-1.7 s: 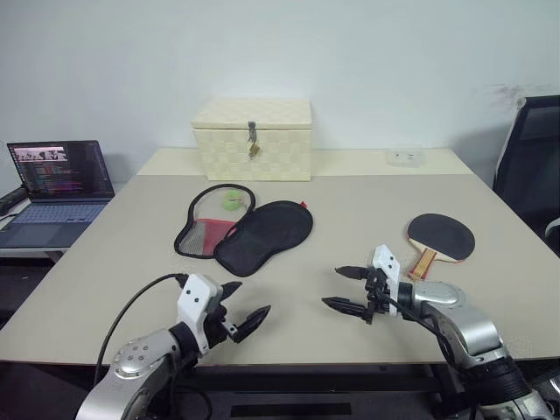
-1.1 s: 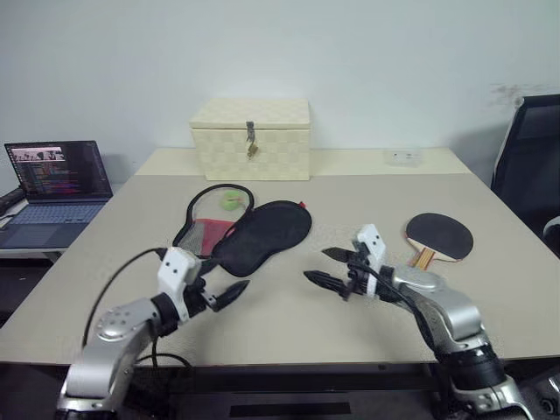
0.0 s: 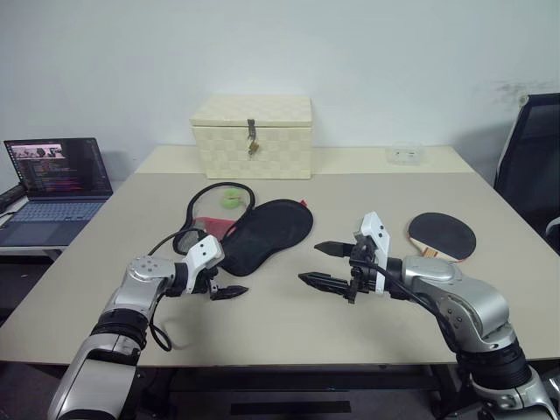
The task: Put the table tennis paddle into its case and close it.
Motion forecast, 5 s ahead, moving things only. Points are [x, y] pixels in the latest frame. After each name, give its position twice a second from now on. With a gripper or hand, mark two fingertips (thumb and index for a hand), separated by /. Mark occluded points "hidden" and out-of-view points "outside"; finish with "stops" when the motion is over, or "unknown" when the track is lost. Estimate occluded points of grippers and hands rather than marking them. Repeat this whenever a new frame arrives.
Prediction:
left gripper: [225, 263]/[249, 288] [247, 270]/[260, 282] [283, 275]/[288, 281] [314, 272]/[324, 282] [255, 250]/[283, 270] [210, 234]/[233, 258] [207, 237]/[230, 260] [205, 239]/[228, 263] [203, 242]/[227, 266] [204, 248]/[227, 272] [205, 253]/[227, 277]
right gripper: [313, 247]/[297, 276] [326, 240]/[309, 267] [338, 239]/[321, 264] [347, 244]/[329, 270] [330, 246]/[311, 267] [304, 254]/[280, 264] [292, 246]/[271, 257] [280, 239]/[261, 249] [270, 234]/[251, 243] [270, 242]/[252, 252] [271, 250]/[254, 260]

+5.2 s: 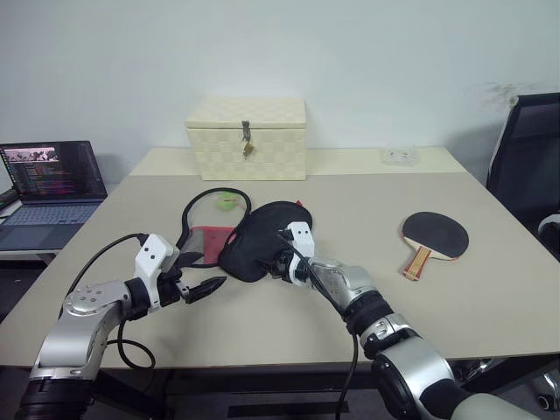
table tennis paddle: [439, 241] [439, 241] [439, 241] [439, 241] [439, 241] [439, 241] [439, 241] [439, 241] [417, 235] [422, 249] [421, 251]
black and red paddle case: [242, 234] [240, 234] [250, 237] [276, 242] [301, 248] [312, 250] stops
green zipper pull tag: [226, 201] [226, 201] [233, 204] [250, 209] [267, 215] [274, 217] stops
left gripper: [205, 255]/[227, 277] [205, 252]/[227, 276] [211, 249]/[233, 273] [228, 243]/[248, 268] [244, 238]/[262, 263] [253, 234]/[270, 261] [259, 232]/[274, 259] [263, 230]/[278, 258] [262, 231]/[277, 258] [264, 232]/[279, 260] [267, 231]/[282, 259]
right gripper: [272, 253]/[255, 262] [268, 256]/[262, 262] [281, 257]/[280, 261] [319, 259]/[318, 262] [357, 260]/[357, 264] [382, 258]/[377, 262] [408, 250]/[393, 256] [426, 247]/[404, 255] [421, 252]/[412, 258] [438, 273]/[429, 279] [434, 272]/[423, 277]

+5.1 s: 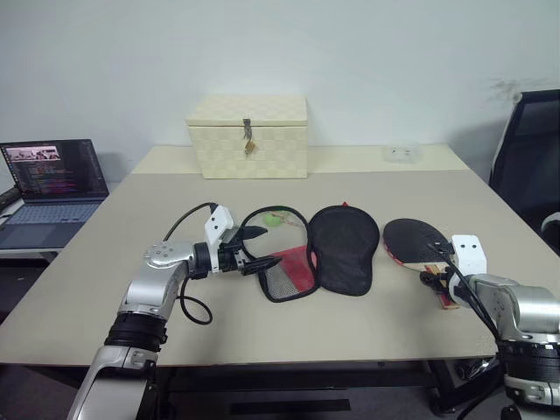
table tennis paddle: [420, 251] [410, 237] [346, 220] [336, 228] [339, 234] [342, 238] stops
black and red paddle case: [312, 251] [312, 251] [312, 251] [312, 251] [312, 251] [312, 251] [312, 251] [312, 251] [315, 251] [344, 241] [346, 247]
left gripper: [268, 230]/[283, 258] [263, 234]/[278, 261] [260, 237]/[272, 266] [258, 236]/[271, 265] [257, 235]/[269, 265] [256, 234]/[269, 264] [243, 246]/[250, 263] [230, 257]/[232, 262] [254, 253]/[255, 256] [318, 213]/[318, 218] [330, 206]/[330, 209]
right gripper: [432, 270]/[421, 276] [419, 256]/[412, 261] [356, 240]/[349, 244] [345, 250]/[338, 253] [347, 253]/[338, 256] [351, 254]/[339, 258] [350, 238]/[333, 252] [349, 221]/[327, 247] [355, 224]/[333, 250] [388, 229]/[368, 255] [402, 228]/[377, 243]

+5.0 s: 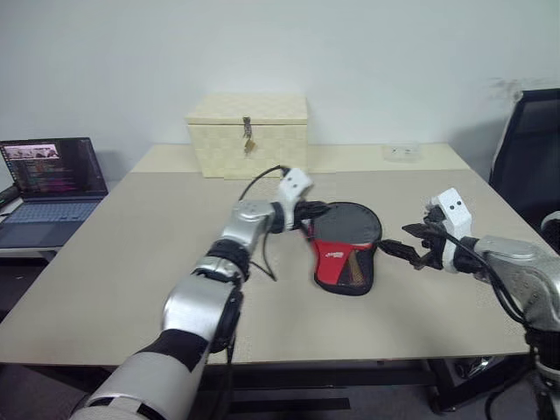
table tennis paddle: [344, 238] [343, 238] [341, 238] [339, 238] [299, 253] [305, 280] [309, 284] stops
black and red paddle case: [346, 247] [343, 247] [341, 247] [338, 247] [297, 262] [304, 294] [307, 298] stops
green zipper pull tag: hidden [278, 214] [276, 215] [274, 216] [265, 218] [263, 236] [264, 239] [264, 239] [270, 237] stops
left gripper: [330, 206]/[330, 209] [298, 219]/[298, 222] [284, 222]/[284, 226] [270, 228]/[270, 231] [265, 267]/[265, 271] [275, 278]/[275, 283] [278, 277]/[278, 281] [266, 259]/[266, 262] [237, 220]/[262, 235] [256, 234]/[280, 249] [270, 243]/[272, 246]
right gripper: [402, 228]/[377, 243] [387, 242]/[368, 250] [367, 248]/[357, 254] [350, 254]/[347, 257] [313, 267]/[312, 271] [324, 297]/[323, 302] [326, 307]/[325, 312] [323, 249]/[304, 273] [311, 261]/[289, 281] [314, 262]/[293, 280] [299, 276]/[278, 293]

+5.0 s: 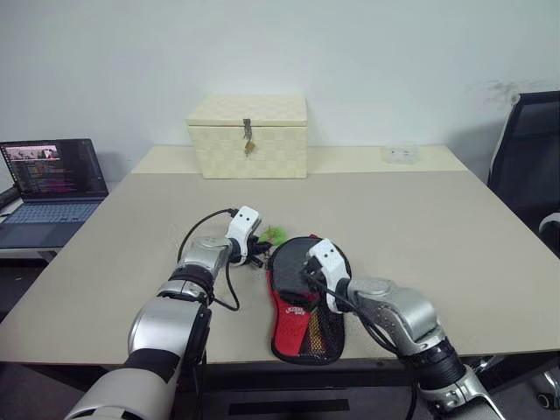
table tennis paddle: [309, 284] [312, 285] [314, 285] [316, 288] [316, 289] [308, 288] [308, 288] [313, 286] [317, 287] [321, 287] [328, 290]
black and red paddle case: [307, 298] [311, 298] [312, 299] [314, 302] [314, 303] [306, 301] [307, 302] [312, 300] [315, 300] [318, 300] [321, 303]
green zipper pull tag: [272, 236] [277, 228] hidden [359, 244] [381, 249] hidden [357, 251] [360, 250] [368, 253] [376, 256] [387, 270]
left gripper: [270, 243]/[272, 246] [272, 232]/[275, 234] [304, 224]/[306, 227] [357, 248]/[358, 251] [378, 253]/[379, 256] [353, 254]/[354, 257] [327, 213]/[337, 234] [302, 254]/[313, 270] [311, 258]/[321, 276] [320, 262]/[329, 282] [332, 268]/[339, 289]
right gripper: [299, 276]/[278, 293] [303, 275]/[283, 292] [309, 290]/[290, 310] [310, 294]/[291, 314] [309, 294]/[289, 315] [303, 293]/[283, 313] [329, 285]/[309, 306] [386, 242]/[367, 271] [384, 250]/[371, 270] [381, 259]/[375, 268] [385, 274]/[383, 278]
human hand: outside outside [2, 157]/[21, 157] [9, 190]/[36, 192] [2, 207]/[28, 210] outside outside outside outside outside outside

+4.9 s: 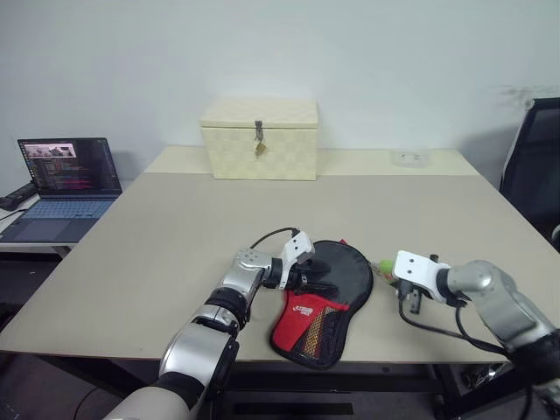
table tennis paddle: [329, 290] [326, 290] [326, 290] [326, 290] [326, 290] [325, 290] [321, 289] [317, 290] [310, 290] [298, 290] [296, 290]
black and red paddle case: [322, 303] [318, 302] [318, 302] [318, 302] [318, 302] [318, 302] [315, 301] [312, 302] [306, 303] [296, 304] [295, 304]
green zipper pull tag: [391, 270] [372, 268] [372, 268] [375, 271] [377, 274] [378, 272] [374, 268] hidden hidden [334, 238] [335, 238]
left gripper: [331, 268]/[339, 288] [335, 271]/[342, 291] [322, 267]/[330, 287] [305, 257]/[314, 277] [278, 248]/[288, 267] stops
right gripper: [388, 275]/[386, 278] [374, 272]/[373, 276] [374, 273]/[372, 278] [384, 264]/[377, 275] [384, 260]/[371, 271] [367, 280]/[354, 286] [354, 279]/[348, 283] [342, 269]/[339, 272] [331, 259]/[329, 263] [318, 252]/[315, 255] [316, 252]/[313, 255]

